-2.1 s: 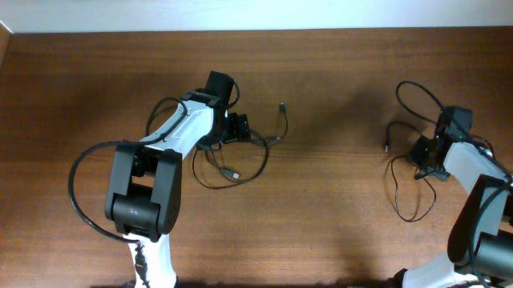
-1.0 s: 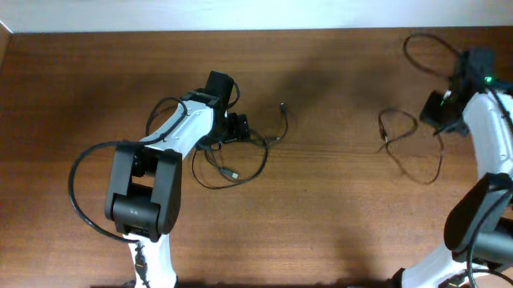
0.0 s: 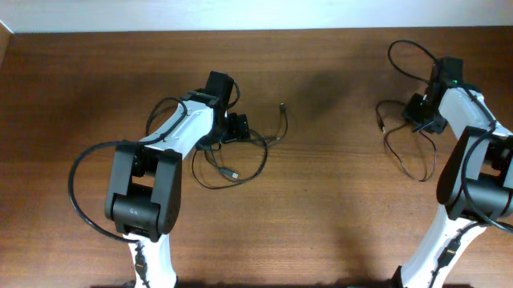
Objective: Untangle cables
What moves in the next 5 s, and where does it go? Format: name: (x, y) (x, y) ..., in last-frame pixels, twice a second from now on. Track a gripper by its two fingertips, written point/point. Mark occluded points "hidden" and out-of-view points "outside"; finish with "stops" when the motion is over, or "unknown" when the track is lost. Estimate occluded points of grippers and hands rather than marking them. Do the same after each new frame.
thin black cable: (422, 139) (448, 139) (452, 138) stops
robot's left gripper: (211, 143)/(244, 136) (211, 144)/(244, 136) (211, 144)/(244, 136) (211, 144)/(244, 136) (211, 144)/(244, 136) (211, 142)/(244, 134) (208, 154)/(242, 148) (209, 148)/(236, 145) (210, 140)/(214, 139) (208, 142)/(214, 141) (204, 143)/(214, 141)
robot's right gripper: (415, 122)/(420, 124) (437, 121)/(460, 133) (379, 109)/(411, 127) (379, 110)/(411, 129) (329, 104)/(359, 114) (294, 119)/(325, 125) (286, 127)/(317, 131) (272, 132)/(304, 133) (260, 146)/(285, 147) (262, 146)/(275, 148) (272, 135)/(284, 137)

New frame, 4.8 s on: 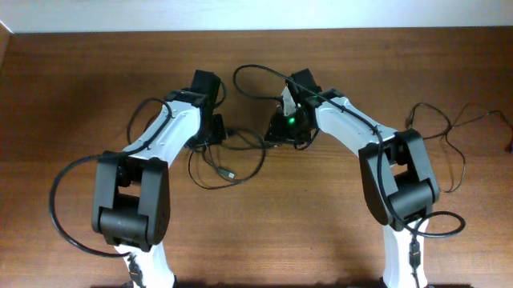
long black USB cable: (236, 157) (236, 157) (233, 158) (232, 161) (231, 164) stops
dark gray cable with silver plug: (236, 156) (237, 156) (244, 158) (245, 159) (246, 161) stops
robot's left gripper: (203, 142)/(214, 140) (208, 146)/(211, 145) (226, 143)/(226, 143) (234, 139)/(234, 139) (228, 140)/(228, 140) stops
robot's right gripper: (267, 138)/(279, 140) (282, 138)/(283, 138) (270, 142)/(270, 142) (256, 160)/(256, 160) (256, 175)/(256, 175) (252, 176)/(274, 173) (242, 164)/(263, 159) (265, 155)/(299, 151) (239, 157)/(265, 149) (221, 174)/(238, 165) (227, 172)/(240, 166)

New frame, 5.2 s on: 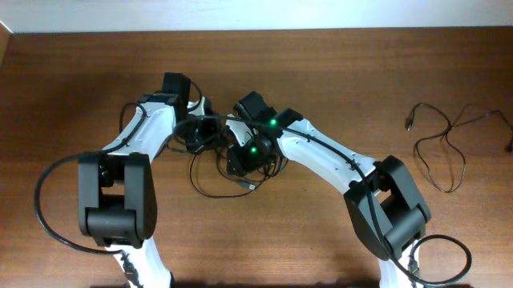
long black USB cable: (232, 166) (231, 166) (230, 163) (232, 145) (236, 128) (232, 103) (252, 132) (254, 148) (256, 162) (248, 159) (240, 159)
dark gray cable with silver plug: (248, 162) (248, 163) (246, 156) (243, 121) (238, 86) (227, 50) (275, 67) (282, 129) (287, 180) (280, 173) (279, 171)
robot's left gripper: (229, 142)/(229, 142) (231, 144)/(231, 144) (204, 151)/(225, 139) (210, 144)/(210, 144) (210, 144)/(210, 144) (209, 143)/(209, 143) (209, 144)/(209, 144) (209, 143)/(209, 143) (209, 144)/(209, 144) (199, 149)/(219, 138) (207, 151)/(226, 139)
robot's right gripper: (229, 171)/(242, 165) (237, 168)/(237, 168) (240, 152)/(240, 152) (248, 107)/(248, 107) (249, 79)/(249, 79) outside (291, 33)/(291, 33) (259, 147)/(259, 147) (265, 160)/(265, 160) (247, 151)/(247, 151) (272, 141)/(272, 141)

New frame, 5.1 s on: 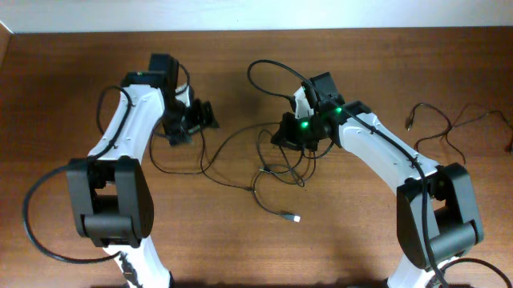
long black USB cable: (239, 159) (239, 159) (239, 159) (239, 159) (238, 161) (237, 163) (235, 163) (232, 164) (229, 162) (225, 160) (221, 158)
dark gray cable with silver plug: (279, 171) (278, 171) (278, 171) (277, 171) (266, 165) (256, 160) (256, 163) (255, 165) (252, 160) (249, 153) (246, 146)
robot's left gripper: (193, 139)/(219, 126) (246, 174)/(260, 165) (263, 178)/(275, 167) (266, 173)/(267, 172) (254, 146)/(254, 145) (213, 134)/(213, 133) (201, 135)/(201, 134) (216, 133)/(216, 132) (222, 133)/(223, 133) (180, 144)/(211, 127) (192, 136)/(216, 129)
robot's right gripper: (273, 141)/(273, 141) (286, 144)/(286, 144) (288, 144)/(289, 144) (289, 145)/(289, 145) (293, 151)/(312, 157) (257, 146)/(275, 151) (251, 161)/(262, 166) (245, 159)/(255, 166) (247, 165)/(247, 165) (261, 161)/(261, 161) (243, 134)/(243, 134)

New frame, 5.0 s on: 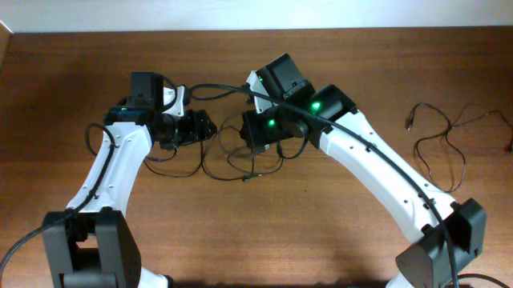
long black USB cable: (221, 158) (224, 160) (227, 161) (234, 158) (258, 137) (281, 117) (304, 118) (318, 130) (321, 145) (323, 147) (326, 145)
dark gray cable with silver plug: (246, 146) (249, 149) (252, 152) (244, 153) (195, 147) (146, 141) (182, 153) (199, 164) (198, 169) stops
robot's left gripper: (192, 136)/(216, 129) (201, 133)/(228, 131) (205, 133)/(228, 132) (209, 133)/(234, 134) (187, 126)/(213, 115) (171, 58)/(190, 53) (171, 87)/(192, 84) (184, 115)/(211, 110) (193, 115)/(201, 114) (200, 117)/(209, 116) (200, 118)/(209, 116)
robot's right gripper: (243, 134)/(243, 134) (223, 105)/(223, 105) (216, 108)/(216, 108) (230, 123)/(230, 123) (259, 144)/(259, 144) (359, 125)/(359, 125) (404, 133)/(405, 133) (429, 146)/(429, 146) (421, 137)/(453, 157) (289, 139)/(304, 126) (227, 144)/(230, 131)

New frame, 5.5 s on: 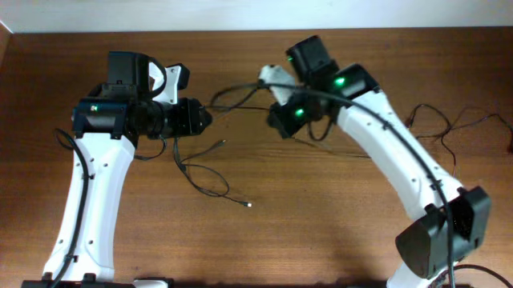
long black USB cable: (329, 144) (349, 127) (364, 127) (349, 137) (337, 140) (339, 140) (341, 140) (341, 141) (341, 144) (343, 148) (344, 151)
dark gray cable with silver plug: (200, 170) (210, 172) stops
robot's left gripper: (195, 120)/(210, 118) (186, 122)/(220, 117) (185, 122)/(218, 117) (173, 128)/(206, 123) (159, 139)/(198, 128) (168, 135)/(206, 126) (188, 114)/(223, 111) (176, 111)/(216, 110) (239, 134)/(272, 135) (185, 129)/(224, 124) (185, 129)/(224, 124)
robot's right gripper: (270, 122)/(270, 122) (379, 107)/(379, 107) (451, 127)/(451, 127) (458, 139)/(463, 146) (397, 127)/(420, 152) (304, 122)/(329, 135) (243, 116)/(255, 139) (232, 117)/(240, 130) (291, 153)/(315, 159) (310, 148)/(338, 153) (310, 148)/(338, 153)

